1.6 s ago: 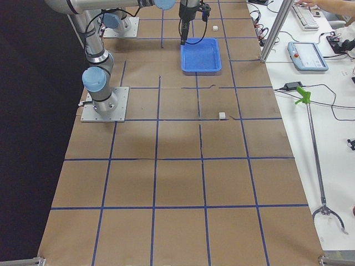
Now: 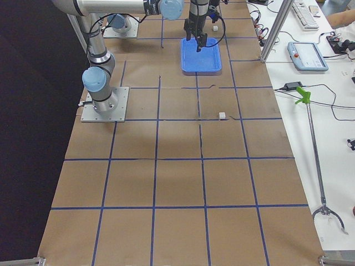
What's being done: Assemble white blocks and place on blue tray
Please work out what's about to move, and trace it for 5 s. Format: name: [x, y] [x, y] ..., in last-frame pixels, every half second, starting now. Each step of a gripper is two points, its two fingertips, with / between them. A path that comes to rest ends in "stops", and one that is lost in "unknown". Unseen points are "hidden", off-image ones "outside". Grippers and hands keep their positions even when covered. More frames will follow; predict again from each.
white block: [215, 28] hidden hidden hidden hidden [203, 42] [201, 46] [199, 49] [197, 52] stops
left gripper: [199, 52]/[188, 40] [215, 67]/[200, 60] [231, 82]/[213, 80] [236, 94]/[218, 94] [232, 105]/[217, 105] [228, 115]/[216, 115] [227, 115]/[217, 115] [226, 116]/[218, 116] [225, 114]/[219, 114] [225, 108]/[220, 108] [226, 101]/[220, 101]
right gripper: outside outside [215, 25]/[217, 29] [212, 29]/[214, 32] [206, 37]/[209, 36] [200, 44]/[204, 41] [198, 47]/[203, 45] [196, 50]/[201, 49] [194, 51]/[201, 50] [192, 46]/[202, 45] [190, 41]/[203, 40]

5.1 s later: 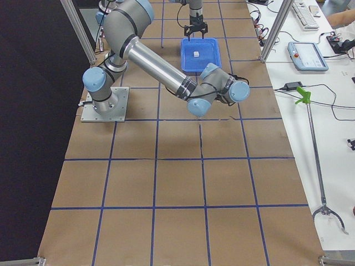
left gripper: [226, 100]/[220, 100] [222, 83]/[216, 83] [217, 70]/[212, 70] [211, 65]/[206, 65] [205, 60]/[200, 60] [201, 57]/[196, 57] stops
right gripper: [189, 40]/[203, 39] [184, 21]/[199, 18] [180, 6]/[195, 2] outside outside outside outside outside outside outside outside

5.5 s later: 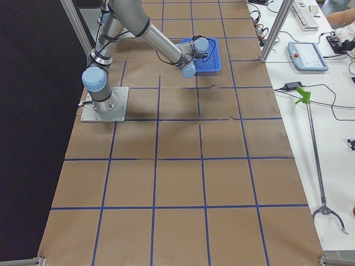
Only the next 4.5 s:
left gripper: [198, 57]/[194, 57] [198, 57]/[194, 57] [198, 57]/[194, 57] [200, 58]/[194, 57] [205, 59]/[196, 56] [209, 61]/[198, 55] [208, 63]/[199, 53] [204, 62]/[198, 50] [195, 55]/[192, 44] [188, 49]/[187, 39]

